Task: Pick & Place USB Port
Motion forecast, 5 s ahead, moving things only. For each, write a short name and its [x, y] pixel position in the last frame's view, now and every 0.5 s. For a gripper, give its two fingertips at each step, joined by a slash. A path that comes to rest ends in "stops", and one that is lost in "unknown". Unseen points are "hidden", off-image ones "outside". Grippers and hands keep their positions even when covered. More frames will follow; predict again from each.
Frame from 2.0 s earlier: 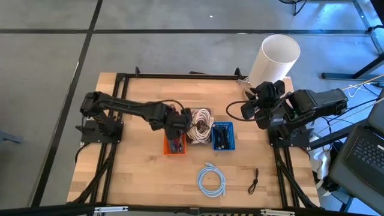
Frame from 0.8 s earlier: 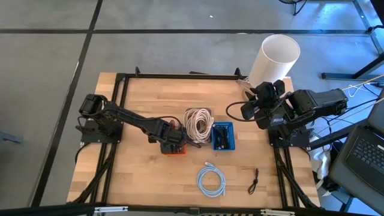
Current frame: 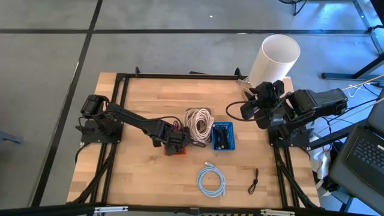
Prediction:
light blue coiled cable: [211, 181] [211, 181] [211, 181] [211, 181] [211, 181] [211, 181] [211, 181] [210, 176] [208, 164] [206, 152] [200, 136]
robot's left gripper: [179, 138]/[175, 138] [180, 127]/[175, 130] [188, 137]/[185, 145] [175, 105]/[179, 114] [154, 111]/[156, 121] [152, 115]/[154, 124] [151, 117]/[153, 127] stops
robot's right gripper: [245, 92]/[250, 89] [245, 92]/[250, 89] [245, 92]/[250, 89] [239, 123]/[241, 118] [226, 159]/[228, 155] [216, 167]/[219, 164] [215, 170]/[220, 165] [215, 173]/[219, 168] [219, 176]/[221, 174] [216, 158]/[217, 157] [205, 125]/[207, 123]

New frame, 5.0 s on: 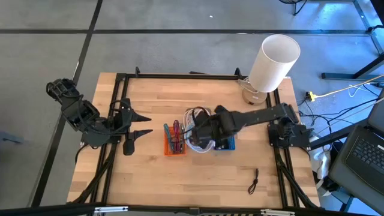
light blue coiled cable: [200, 136] [196, 131] [199, 128] [198, 125] stops
black USB cable: [254, 182] [254, 182] [254, 182] [254, 182] [254, 182] [254, 182] [254, 182] [254, 182] [253, 180] [253, 175] [242, 161]
robot's right gripper: [205, 125]/[207, 123] [200, 122]/[201, 121] [203, 120]/[204, 118] [202, 114]/[208, 109] [213, 114]/[219, 109] [238, 164]/[244, 162] [253, 181]/[260, 179] [251, 183]/[258, 181] [251, 182]/[257, 181] [254, 180]/[255, 179] [242, 165]/[242, 165]

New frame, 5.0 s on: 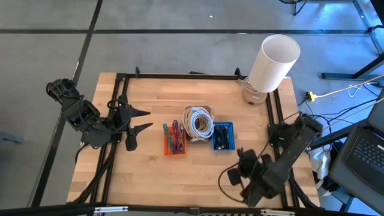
black USB cable: [242, 161] [229, 142] [224, 135] stops
robot's left gripper: [151, 114]/[153, 123] [151, 113]/[153, 122] [150, 113]/[153, 122] [150, 113]/[153, 122] [150, 113]/[153, 122] [150, 113]/[153, 122] [150, 114]/[152, 124] [151, 124]/[151, 133] [149, 136]/[147, 146] stops
robot's right gripper: [242, 165]/[242, 165] [233, 139]/[234, 139] [229, 133]/[229, 133] [221, 139]/[222, 139] [222, 140]/[223, 140] [223, 135]/[228, 133] [218, 126]/[223, 121] [225, 129]/[228, 123] [236, 126]/[236, 126] [236, 123]/[236, 123] [234, 119]/[234, 119]

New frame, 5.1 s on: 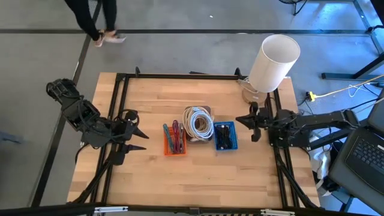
robot's left gripper: [149, 139]/[146, 148] [149, 139]/[146, 148] [149, 139]/[146, 149] [149, 139]/[146, 149] [145, 146]/[142, 156] [154, 149]/[151, 159] [162, 123]/[161, 133] [147, 118]/[144, 127] [141, 118]/[139, 127] [150, 124]/[147, 132] [152, 127]/[150, 134]

